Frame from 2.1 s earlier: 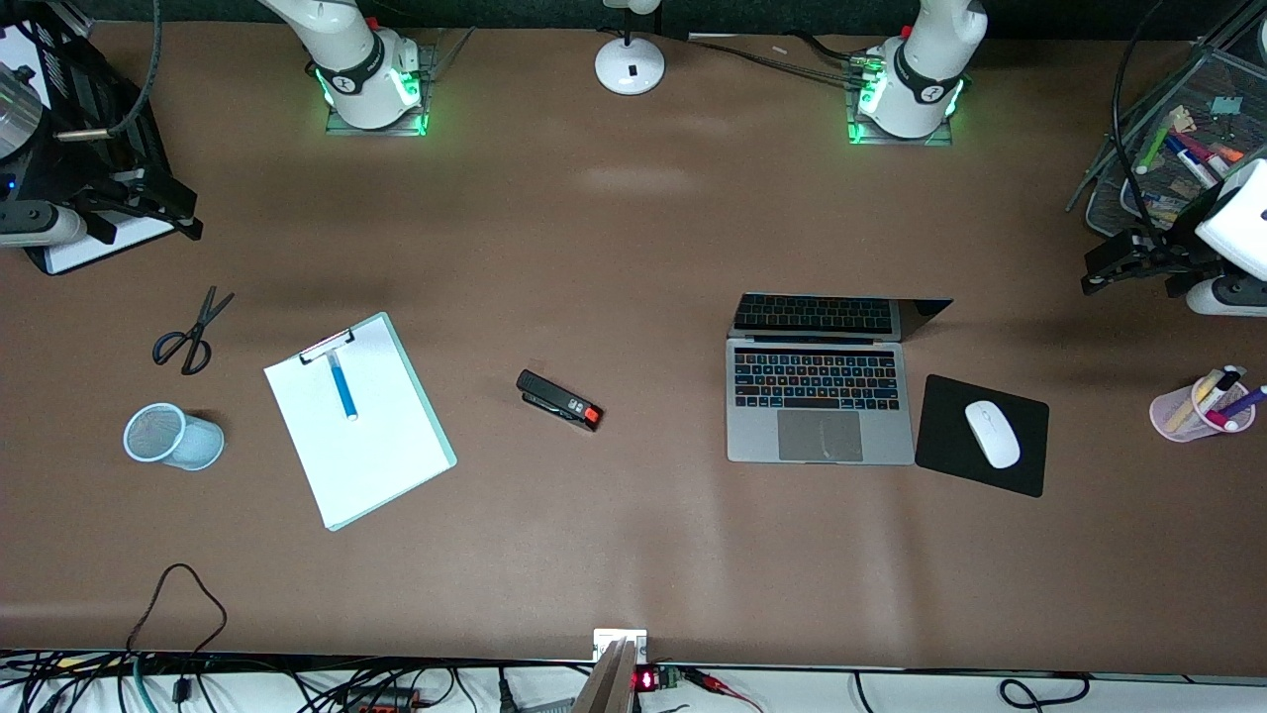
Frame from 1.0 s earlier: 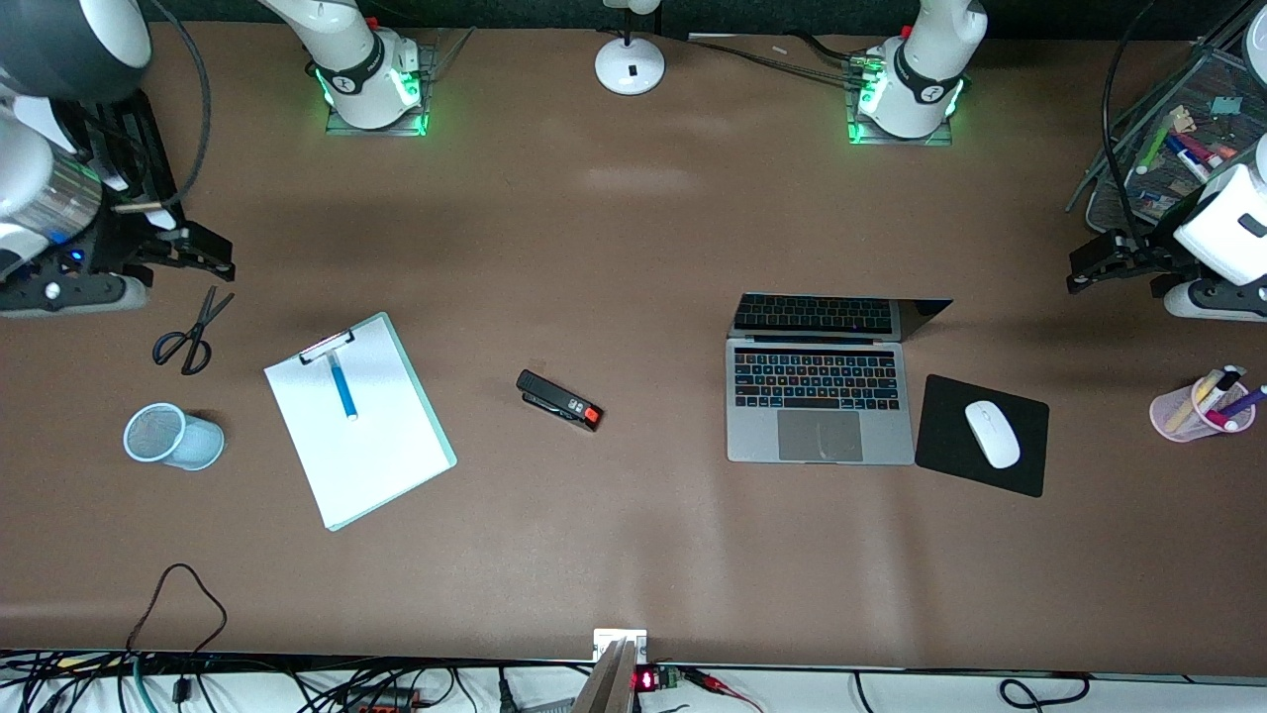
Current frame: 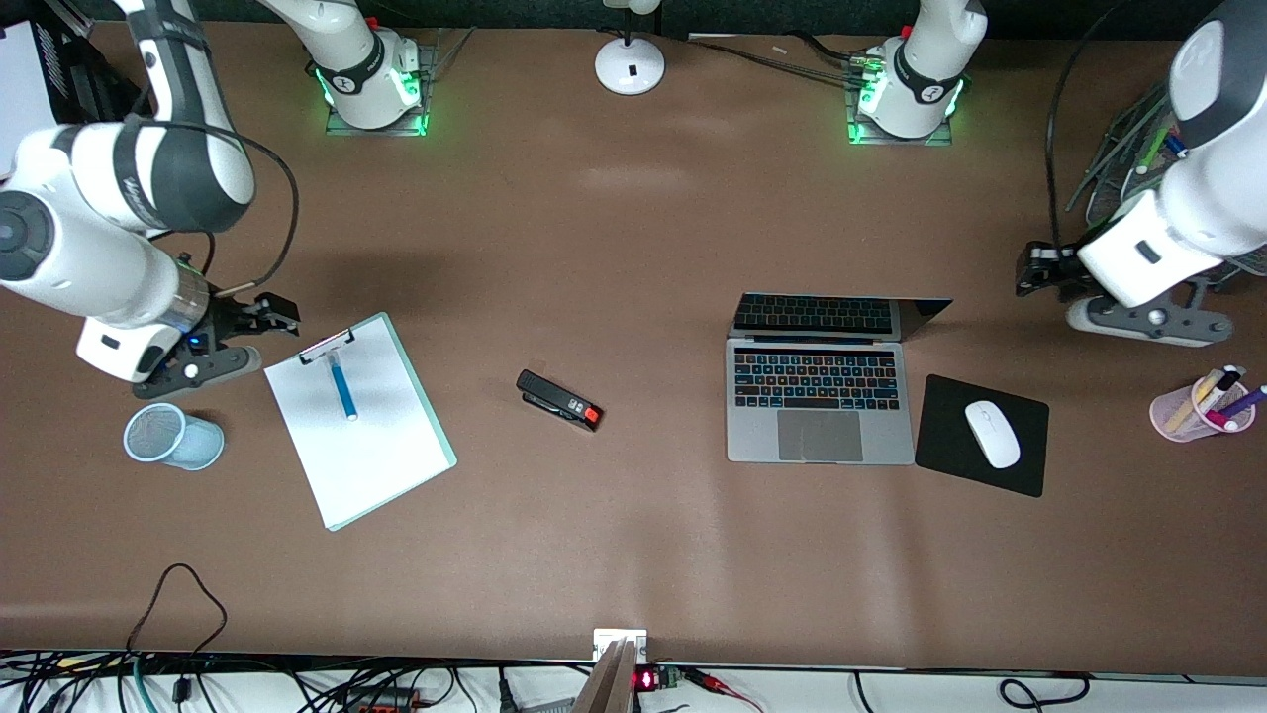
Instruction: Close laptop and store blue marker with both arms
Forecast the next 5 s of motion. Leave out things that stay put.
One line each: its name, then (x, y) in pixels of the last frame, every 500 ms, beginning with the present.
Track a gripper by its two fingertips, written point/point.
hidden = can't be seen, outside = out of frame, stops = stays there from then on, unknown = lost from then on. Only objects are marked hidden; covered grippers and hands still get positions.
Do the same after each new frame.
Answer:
blue marker: (342, 386) (342, 386) (342, 386) (342, 386) (342, 386) (336, 390) (319, 400) (268, 415) (207, 431) (172, 434) (153, 430)
robot's left gripper: (1018, 290)/(1060, 296) (973, 287)/(973, 288) (935, 267)/(935, 267) (908, 267)/(908, 267) (846, 262)/(847, 262) (829, 255)/(830, 255) (835, 282)/(835, 282) (832, 312)/(833, 312) (833, 350)/(833, 350) (828, 386)/(829, 386) (826, 411)/(826, 411)
robot's right gripper: (227, 354)/(291, 333) (274, 383)/(320, 359) (320, 410)/(347, 392) (332, 411)/(352, 397) (334, 414)/(352, 402) (343, 415)/(353, 409) (335, 420)/(344, 414) (264, 425)/(274, 418) (214, 441)/(222, 431) (149, 448)/(157, 436) (157, 438)/(164, 427)

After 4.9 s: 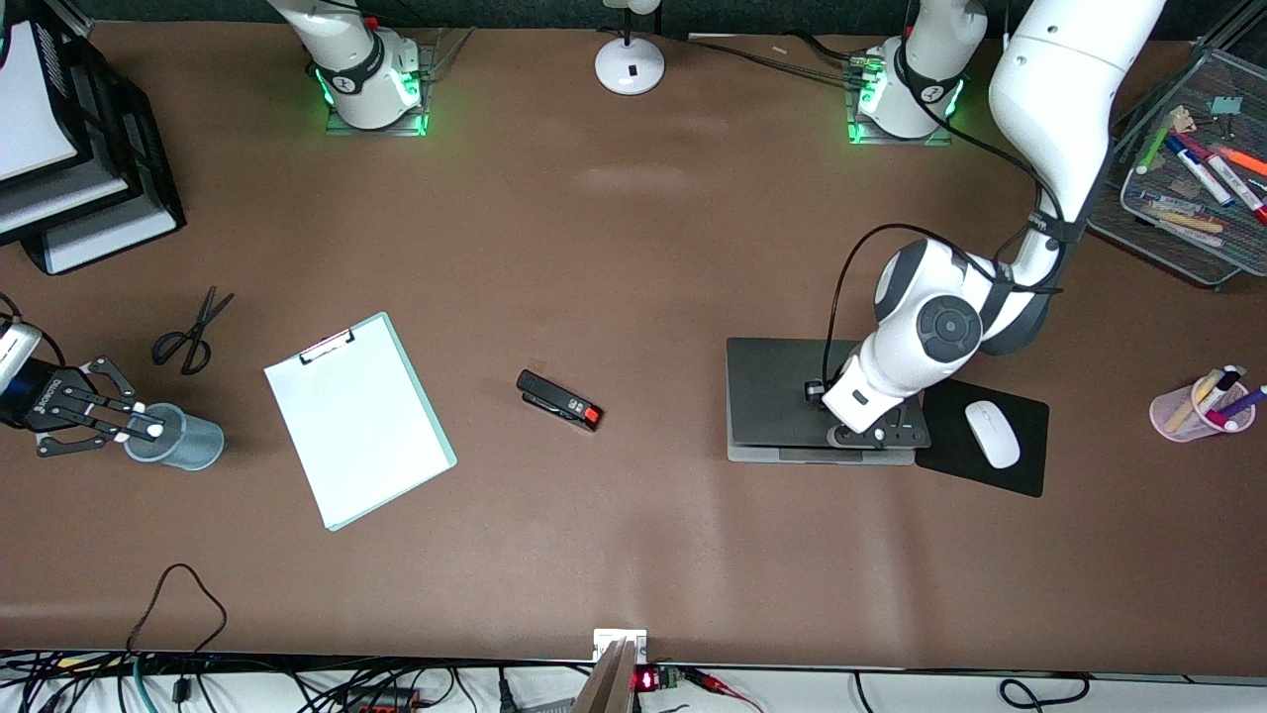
robot's left gripper: (825, 408)/(826, 408) (821, 426)/(821, 426) (818, 435)/(818, 435) (821, 437)/(822, 437) (857, 407)/(857, 407) (868, 369)/(895, 369) (871, 342)/(941, 348) (959, 303)/(1039, 308) (1022, 266)/(1099, 275) (1034, 258)/(1111, 266) (1042, 242)/(1121, 249)
robot's right gripper: (157, 438)/(164, 426) (145, 439)/(152, 428) (148, 433)/(154, 422) (137, 442)/(155, 408) (120, 441)/(144, 388) (105, 419)/(144, 374) (121, 368)/(175, 337) (132, 315)/(198, 301) (135, 268)/(208, 261) (118, 219)/(195, 213) (112, 202)/(191, 196)

